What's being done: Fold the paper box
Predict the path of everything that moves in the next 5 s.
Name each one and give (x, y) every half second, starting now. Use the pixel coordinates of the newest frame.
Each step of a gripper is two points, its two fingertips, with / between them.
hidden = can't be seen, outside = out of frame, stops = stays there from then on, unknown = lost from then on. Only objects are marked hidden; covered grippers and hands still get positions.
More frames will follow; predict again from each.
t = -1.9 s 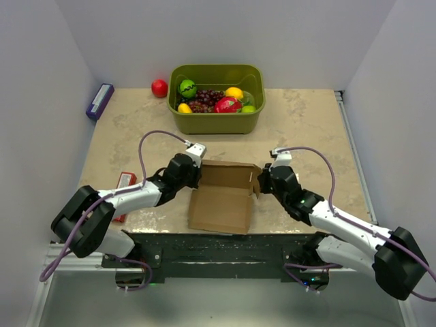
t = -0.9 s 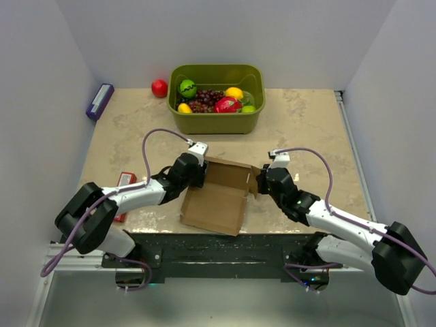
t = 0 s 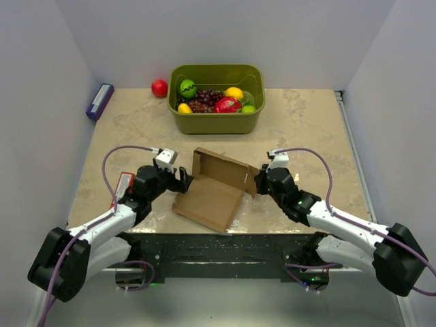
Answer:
brown cardboard box: (214, 189) (214, 189) (213, 189) (212, 186) (212, 185) (214, 183) (216, 192) (222, 191) (226, 188) stops
robot's left gripper: (177, 169)/(193, 176) (183, 164)/(192, 169) (189, 156)/(196, 161) (193, 154)/(199, 158) (197, 154)/(199, 156) (200, 153)/(201, 154) (200, 162)/(200, 163) (201, 166)/(202, 166) (205, 159)/(205, 160) (203, 161)/(204, 161) (203, 164)/(204, 165)
robot's right gripper: (256, 177)/(256, 177) (255, 178)/(255, 178) (254, 178)/(254, 178) (254, 178)/(254, 178) (253, 178)/(254, 178) (254, 178)/(254, 178) (251, 176)/(265, 176) (250, 150)/(264, 151) (227, 144)/(238, 144) (218, 153)/(225, 153) (219, 156)/(225, 156)

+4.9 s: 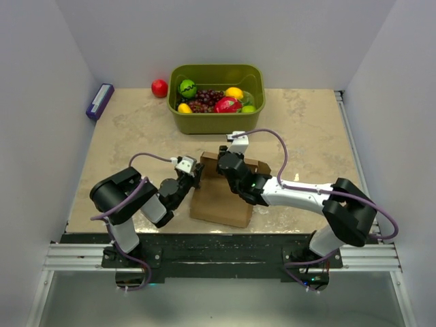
brown cardboard box: (225, 189) (225, 189) (225, 189) (225, 189) (226, 190) (223, 190) (221, 191) (217, 195) (213, 201) stops
robot's left gripper: (203, 164)/(204, 164) (202, 175)/(203, 175) (202, 175)/(205, 176) (203, 173)/(206, 175) (205, 164)/(209, 167) (206, 162)/(206, 162) (202, 159)/(203, 160) (201, 162)/(205, 164) (199, 159)/(206, 162) (195, 161)/(205, 166) (184, 149)/(198, 153)
robot's right gripper: (219, 156)/(225, 156) (218, 157)/(225, 157) (218, 157)/(225, 157) (218, 157)/(225, 157) (219, 157)/(225, 157) (218, 158)/(225, 158) (217, 159)/(223, 158) (211, 162)/(226, 160) (221, 168)/(241, 166) (240, 182)/(260, 181) (247, 200)/(263, 198)

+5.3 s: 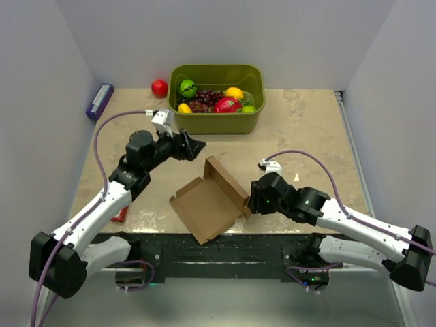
brown cardboard box: (212, 200) (212, 196) (211, 190) (210, 185) (209, 183) stops
robot's left gripper: (189, 138)/(205, 142) (186, 126)/(203, 133) (177, 133)/(191, 137) (175, 137)/(189, 140) (175, 140)/(189, 142) (176, 145)/(188, 146) (177, 148)/(188, 148) (179, 148)/(187, 148) (181, 148)/(188, 148) stops
robot's right gripper: (249, 205)/(257, 203) (254, 201)/(254, 201) (245, 174)/(245, 174) (244, 164)/(246, 162) (241, 161)/(256, 150) (233, 156)/(249, 155) (227, 157)/(241, 159) (230, 159)/(242, 162) (230, 158)/(241, 162) (228, 153)/(238, 158) (227, 151)/(232, 155)

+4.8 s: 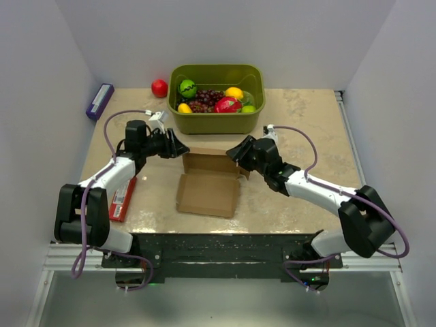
robot's right gripper: (227, 152)/(234, 156) (229, 150)/(230, 151) (228, 147)/(232, 152) (221, 162)/(227, 163) (245, 165)/(246, 165) (247, 165)/(247, 165) (238, 165)/(238, 165) (234, 167)/(234, 167) (235, 169)/(237, 170) (231, 181)/(234, 181) (238, 194)/(238, 194)

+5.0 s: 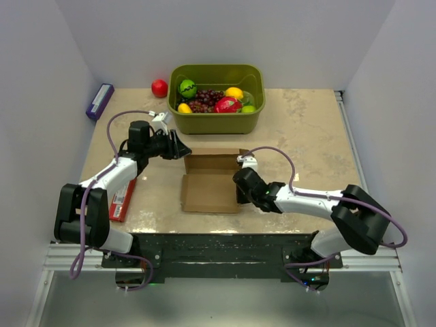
robot's right gripper: (238, 194)/(238, 194) (241, 195)/(241, 195) (239, 187)/(246, 188) (246, 167)/(261, 166) (248, 160)/(248, 160) (241, 163)/(241, 163) (229, 167)/(240, 165) (251, 138)/(267, 137) (247, 162)/(258, 159) (238, 159)/(249, 154) (235, 159)/(245, 153)

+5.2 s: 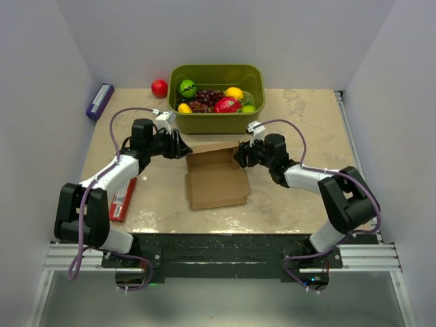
brown cardboard box: (216, 175) (217, 174) (218, 175) (217, 178) (214, 170) (213, 169) (212, 167) (210, 169) (217, 180) (214, 185) (215, 187)
robot's left gripper: (186, 150)/(192, 151) (186, 150)/(192, 151) (185, 150)/(195, 152) (174, 133)/(192, 145) (172, 148)/(190, 159) (180, 154)/(184, 156) (180, 155)/(183, 156) (174, 150)/(192, 159) (189, 149)/(203, 162) (202, 148)/(213, 162) (206, 157)/(207, 159)
robot's right gripper: (234, 156)/(242, 151) (235, 152)/(238, 151) (238, 150)/(238, 149) (238, 156)/(238, 156) (238, 150)/(239, 150) (236, 148)/(237, 148) (236, 146)/(237, 146) (236, 150)/(237, 150) (236, 158)/(237, 158) (232, 164)/(233, 163) (233, 166)/(234, 166)

